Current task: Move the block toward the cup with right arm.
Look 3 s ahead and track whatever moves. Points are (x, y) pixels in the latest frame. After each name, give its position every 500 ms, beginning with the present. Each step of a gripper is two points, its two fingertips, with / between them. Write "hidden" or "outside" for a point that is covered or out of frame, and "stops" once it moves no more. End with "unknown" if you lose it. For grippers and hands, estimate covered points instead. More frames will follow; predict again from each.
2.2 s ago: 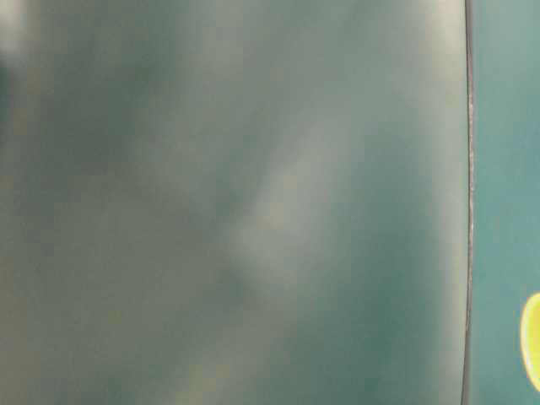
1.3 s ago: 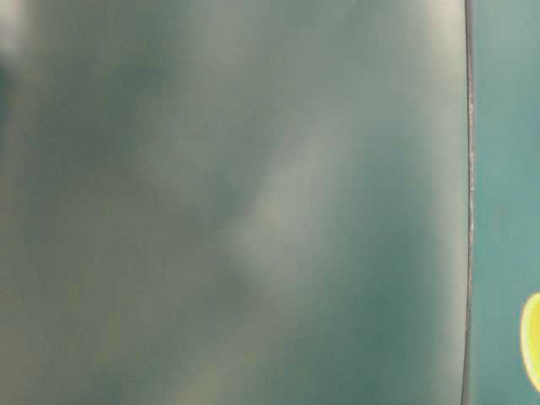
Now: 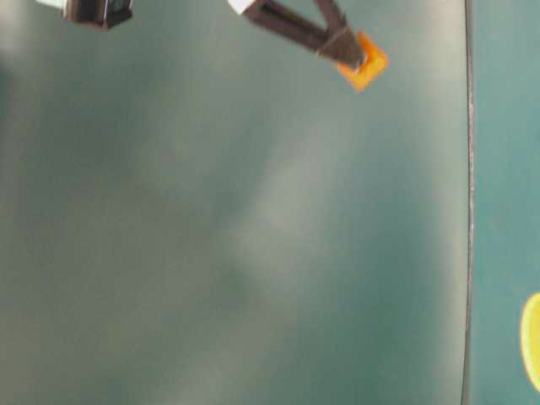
orange block: (363, 61) (334, 196) (308, 296) (314, 318) (319, 339) (321, 343) (321, 344)
black and white gripper: (359, 63)/(365, 56) (331, 198)/(337, 190) (303, 302)/(312, 292) (308, 324)/(318, 313) (314, 346)/(324, 335) (315, 350)/(325, 339) (315, 351)/(325, 340)

